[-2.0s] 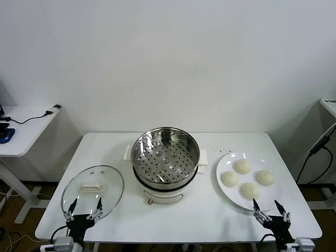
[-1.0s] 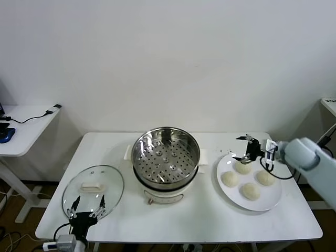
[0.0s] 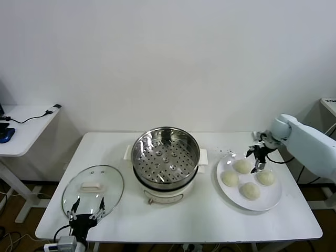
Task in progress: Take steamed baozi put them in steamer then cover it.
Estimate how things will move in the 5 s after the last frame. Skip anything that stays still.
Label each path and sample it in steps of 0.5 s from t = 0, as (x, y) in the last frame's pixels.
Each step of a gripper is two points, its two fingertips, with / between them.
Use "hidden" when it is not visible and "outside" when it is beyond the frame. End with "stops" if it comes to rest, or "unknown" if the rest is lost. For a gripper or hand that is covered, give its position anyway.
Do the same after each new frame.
white baozi: (243, 166) (243, 166) (242, 159) (223, 145) (187, 144) (170, 145) (166, 147) stops
robot's right gripper: (248, 157)/(251, 173) (245, 158)/(247, 173) (244, 156)/(246, 167) (211, 118)/(218, 130) (170, 135)/(184, 142) (164, 143)/(178, 147) (159, 142)/(176, 147) (166, 125)/(184, 133) (221, 126)/(233, 142) (236, 160)/(241, 179) (233, 169)/(236, 186)

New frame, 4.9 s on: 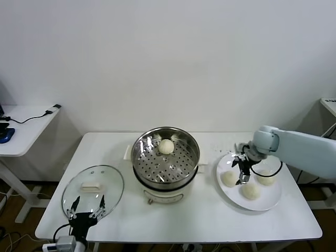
white baozi: (230, 178) (229, 166) (228, 153) (196, 128) (157, 145) (150, 156) stops
robot's left gripper: (78, 197)/(102, 196) (78, 198)/(101, 196) (78, 197)/(102, 195) (80, 194)/(104, 192) stops
robot's right gripper: (235, 168)/(237, 186) (232, 172)/(233, 184) (230, 146)/(232, 158) (184, 120)/(185, 133) (158, 142)/(159, 155) (153, 149)/(153, 163) (152, 142)/(154, 159) (202, 126)/(207, 144) (247, 162)/(254, 181) (254, 177)/(259, 196) (251, 181)/(254, 199)

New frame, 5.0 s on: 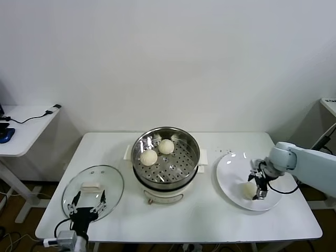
white baozi: (250, 191) (244, 172) (209, 150) (174, 161) (164, 174) stops
white baozi: hidden (266, 177) (266, 177) (266, 177) (266, 177) (266, 177) (266, 177) (266, 177) (265, 176) (261, 169) (257, 163)
robot's right gripper: (251, 181)/(254, 199) (247, 173)/(250, 187) (199, 128)/(209, 142) (163, 160)/(180, 165) (155, 174)/(174, 176) (155, 168)/(177, 171) (199, 125)/(216, 138) (254, 143)/(263, 160) (270, 163)/(275, 180) (266, 167)/(270, 184) (265, 168)/(268, 180)

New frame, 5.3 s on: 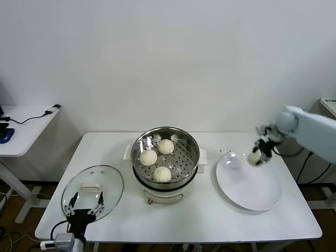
white baozi: (255, 159) (217, 150) (185, 146) (183, 156) (181, 159) stops
robot's left gripper: (76, 193)/(100, 192) (78, 190)/(102, 189) (76, 190)/(101, 190) (77, 190)/(101, 189) (76, 191)/(100, 190) (75, 189)/(99, 187) (70, 182)/(95, 180) (66, 177)/(91, 176) (53, 176)/(80, 179) (67, 183)/(82, 193) (77, 181)/(86, 191)
robot's right gripper: (253, 151)/(256, 162) (206, 122)/(208, 135) (186, 140)/(188, 153) (184, 151)/(185, 164) (183, 149)/(185, 166) (180, 116)/(178, 133) (210, 89)/(196, 102) (243, 121)/(225, 126) (258, 172)/(239, 172) (265, 182)/(245, 180) (269, 185)/(248, 182)

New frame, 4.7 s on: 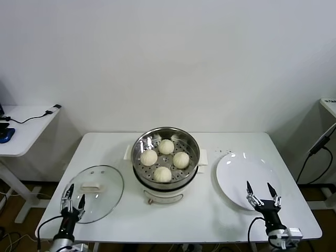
glass lid with white handle: (93, 194) (93, 194) (93, 194) (92, 194) (105, 179) (118, 164) (133, 152) (155, 153) (167, 154) stops
robot's left gripper: (72, 185)/(83, 195) (80, 177)/(89, 187) (84, 178)/(88, 185) (85, 182)/(85, 183) (69, 165)/(70, 166) (78, 138)/(79, 139) (126, 136)/(127, 138) (159, 136)/(159, 137) (161, 138)/(161, 140) (157, 138)/(158, 139) (160, 136)/(162, 144)
robot's right gripper: (268, 183)/(247, 181) (271, 185)/(250, 182) (271, 184)/(250, 181) (268, 183)/(247, 181) (266, 182)/(245, 180) (266, 182)/(244, 180) (270, 185)/(247, 183) (274, 188)/(252, 186) (280, 188)/(257, 185) (284, 188)/(261, 186) (281, 187)/(258, 185)

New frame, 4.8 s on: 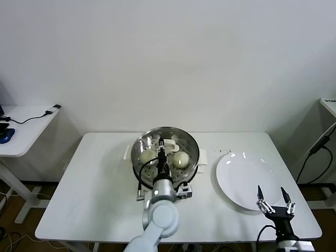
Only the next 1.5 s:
robot's left gripper: (159, 138)/(160, 143) (152, 133)/(159, 147) (105, 137)/(127, 147) (81, 168)/(103, 170)
robot's right gripper: (282, 188)/(258, 185) (279, 186)/(256, 184) (273, 182)/(251, 180) (268, 185)/(246, 183)

